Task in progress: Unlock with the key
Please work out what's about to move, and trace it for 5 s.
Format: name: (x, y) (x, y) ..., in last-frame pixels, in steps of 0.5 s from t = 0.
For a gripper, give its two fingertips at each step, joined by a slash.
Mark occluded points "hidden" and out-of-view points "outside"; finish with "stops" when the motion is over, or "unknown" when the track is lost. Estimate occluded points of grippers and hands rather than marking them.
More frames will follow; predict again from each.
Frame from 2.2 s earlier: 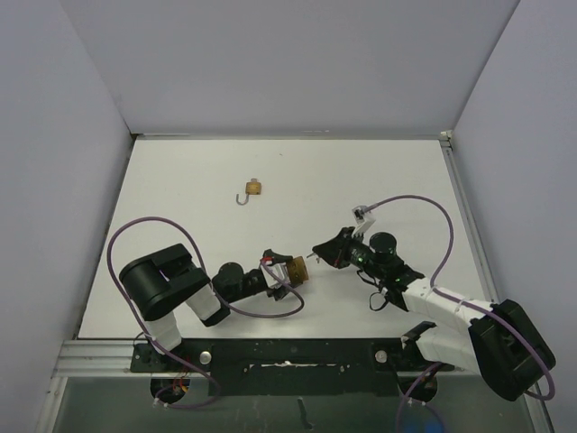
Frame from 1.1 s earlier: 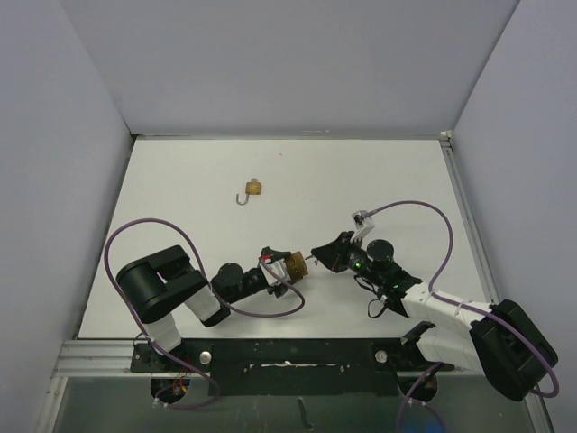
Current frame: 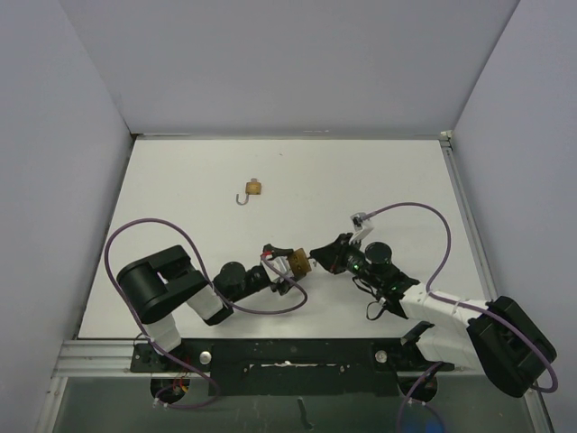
large brass padlock: (296, 263) (296, 261) (297, 259) (297, 256) (297, 254) (296, 252) (295, 251) (295, 246) (295, 241) hidden hidden
small silver keys: (313, 260) (313, 257) (312, 254) (312, 252) (310, 249) (309, 247) (307, 245) hidden hidden hidden hidden
robot's left gripper: (295, 252)/(305, 272) (295, 251)/(306, 269) (294, 247)/(307, 265) (294, 246)/(307, 264) (293, 241)/(307, 259) (293, 240)/(306, 257) (292, 240)/(306, 257) (289, 236)/(304, 252) stops
robot's right gripper: (311, 252)/(312, 251) (310, 249)/(312, 249) (310, 244)/(311, 244) (310, 243)/(311, 242) (306, 242)/(307, 241) (305, 239)/(306, 239) (304, 239)/(306, 239) (302, 234)/(303, 234) stops

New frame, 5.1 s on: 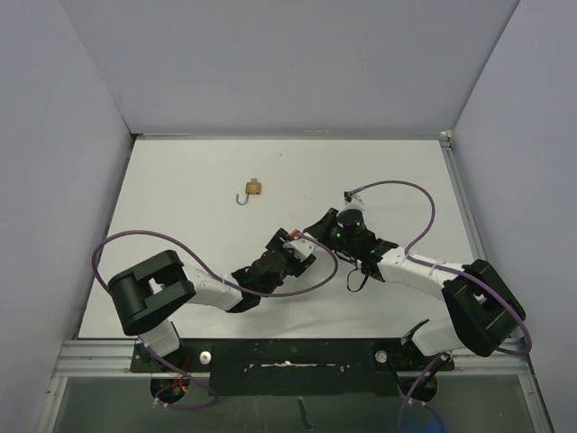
robot's left gripper: (290, 234)/(307, 248) (291, 225)/(310, 237) (278, 217)/(299, 219) (281, 219)/(302, 218) (285, 218)/(306, 216) (289, 219)/(310, 217) (291, 220)/(312, 217) (289, 217)/(309, 213) (286, 222)/(306, 218) (293, 220)/(313, 215) (297, 227)/(318, 223)
robot's right gripper: (304, 233)/(306, 233) (314, 225)/(324, 231) (327, 234)/(351, 241) (311, 245)/(336, 245) (305, 243)/(332, 241) (304, 239)/(330, 238) (308, 237)/(334, 237) (312, 233)/(338, 232) (321, 248)/(350, 242) (315, 250)/(345, 237) (314, 246)/(344, 234)

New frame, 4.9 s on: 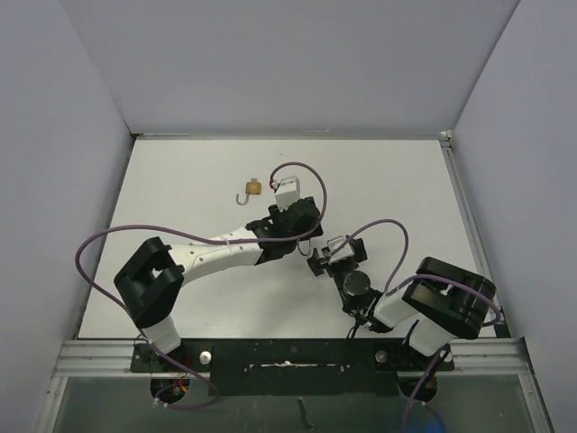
robot's left gripper: (296, 226)/(317, 222) (301, 230)/(321, 226) (301, 227)/(322, 223) (300, 226)/(321, 222) (303, 223)/(323, 218) (299, 227)/(319, 222) (253, 219)/(274, 216) (225, 228)/(246, 228) (237, 228)/(258, 229) (242, 232)/(262, 232) (243, 232)/(262, 232)
robot's right gripper: (315, 247)/(345, 234) (303, 249)/(333, 235) (305, 248)/(335, 235) (313, 247)/(345, 237) (312, 250)/(343, 240) (308, 250)/(339, 238) (326, 243)/(360, 235) (333, 245)/(366, 236) stops

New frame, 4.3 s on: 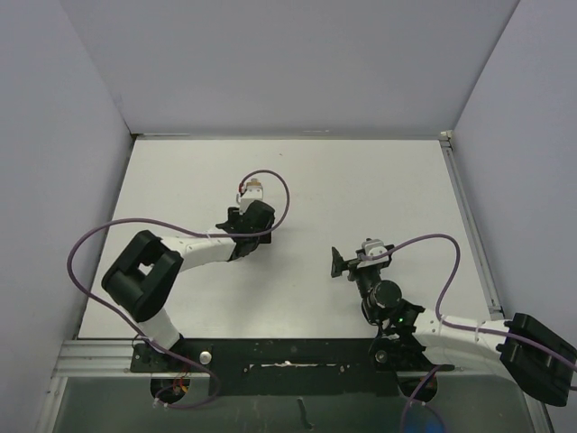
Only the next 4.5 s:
robot's left gripper: (241, 231)/(261, 231) (241, 233)/(260, 233) (241, 230)/(262, 229) (238, 229)/(260, 228) (238, 229)/(260, 227) (236, 225)/(266, 223) (201, 203)/(233, 193) (183, 227)/(213, 215) (178, 227)/(207, 215) (176, 227)/(205, 215)
robot's right gripper: (333, 246)/(367, 238) (333, 246)/(367, 238) (333, 247)/(367, 238) (333, 247)/(367, 239) (333, 248)/(366, 239) (333, 248)/(366, 239) (341, 238)/(375, 238) (353, 242)/(385, 251) (361, 237)/(390, 256) (359, 245)/(387, 263)

